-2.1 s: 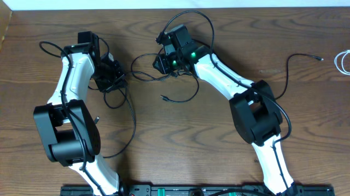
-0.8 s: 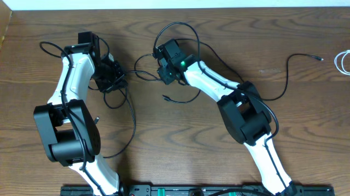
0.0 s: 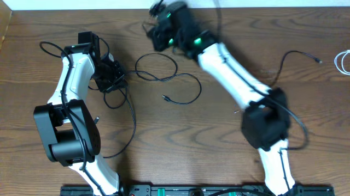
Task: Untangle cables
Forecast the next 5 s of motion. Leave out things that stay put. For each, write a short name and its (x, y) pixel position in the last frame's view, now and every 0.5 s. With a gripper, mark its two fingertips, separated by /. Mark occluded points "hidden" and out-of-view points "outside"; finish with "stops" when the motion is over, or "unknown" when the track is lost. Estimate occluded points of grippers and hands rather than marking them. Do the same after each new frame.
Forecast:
short black cable: (237, 56) (243, 61) (227, 72) (225, 73) (225, 73) (224, 74) (221, 76) (222, 66) (232, 79) (239, 86) (241, 87)
robot's left gripper: (127, 85)/(127, 85) (127, 85)/(128, 85) (127, 85)/(128, 84) (127, 85)/(128, 84) (127, 85)/(127, 84) (127, 85)/(127, 84) (127, 85)/(127, 84) (127, 85)/(127, 84) (127, 85)/(128, 84) (127, 84)/(127, 84) (121, 80)/(128, 76)
robot's right gripper: (149, 34)/(149, 34) (254, 1)/(254, 1) (344, 18)/(348, 19) (260, 51)/(274, 48) (238, 71)/(247, 68) (225, 79)/(232, 77) (219, 83)/(219, 83) (225, 67)/(225, 67) outside outside (340, 20)/(343, 21)

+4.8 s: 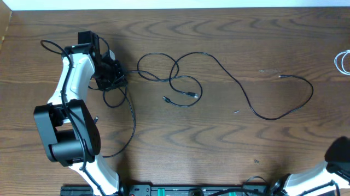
short black cable: (241, 87) (241, 87) (241, 87) (241, 87) (241, 87) (233, 92) (228, 89) (225, 80) (276, 50) (327, 22) (340, 114)
robot's left gripper: (126, 84)/(128, 83) (113, 68)/(126, 63) (123, 68)/(137, 63) (132, 67)/(146, 64) stops
robot's right gripper: outside (301, 37)/(311, 38) (261, 62)/(271, 62) (242, 78)/(251, 78) (230, 83)/(238, 83) (217, 88)/(223, 90) (209, 96)/(209, 96) (211, 70)/(211, 70) outside outside outside

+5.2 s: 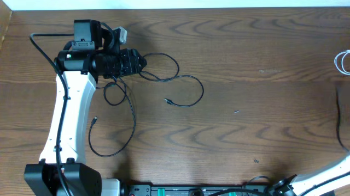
short black cable: (340, 114) (339, 90) stops
long black cable: (140, 95) (140, 95) (140, 95) (140, 95) (140, 95) (145, 94) (158, 86) (170, 79) (175, 83) stops
robot's left gripper: (132, 66)/(146, 63) (132, 66)/(145, 63) (111, 71)/(127, 65) (66, 81)/(80, 68) (58, 88)/(72, 72) (59, 90)/(72, 73) stops
robot's right gripper: outside outside (291, 17)/(315, 21) (184, 44)/(204, 35) (118, 89)/(132, 73) (124, 91)/(130, 85) (150, 69)/(150, 69) (177, 65)/(177, 65) (188, 68)/(191, 68) (177, 69)/(188, 67) (180, 71)/(190, 69)

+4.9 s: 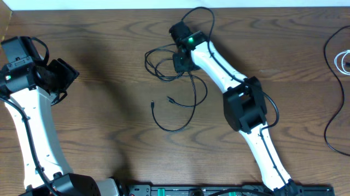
long black cable: (175, 83) (173, 85) (225, 68) (277, 51) (318, 63) (331, 74) (331, 71) stops
robot's right gripper: (180, 69)/(190, 68) (184, 72)/(184, 72) (198, 65)/(198, 65) (314, 1)/(314, 1) outside outside (321, 20)/outside (256, 34)/(289, 30) (266, 63)/(304, 56) (278, 63)/(320, 56) (285, 62)/(328, 56)

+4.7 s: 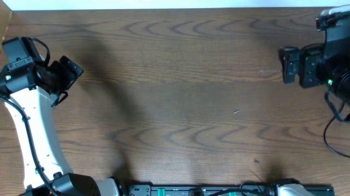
robot's left gripper: (60, 95)/(79, 72) (60, 95)/(79, 72) (60, 95)/(79, 72) (60, 95)/(79, 72) (60, 95)/(79, 72) (60, 95)/(79, 72) (66, 99)/(86, 76) (85, 94)/(109, 84) (88, 112)/(113, 103) (89, 116)/(114, 107) (89, 116)/(114, 107)
robot's right gripper: (279, 49)/(323, 40) (286, 80)/(329, 76) (270, 102)/(306, 99) (264, 107)/(297, 104) (261, 110)/(292, 107) stops

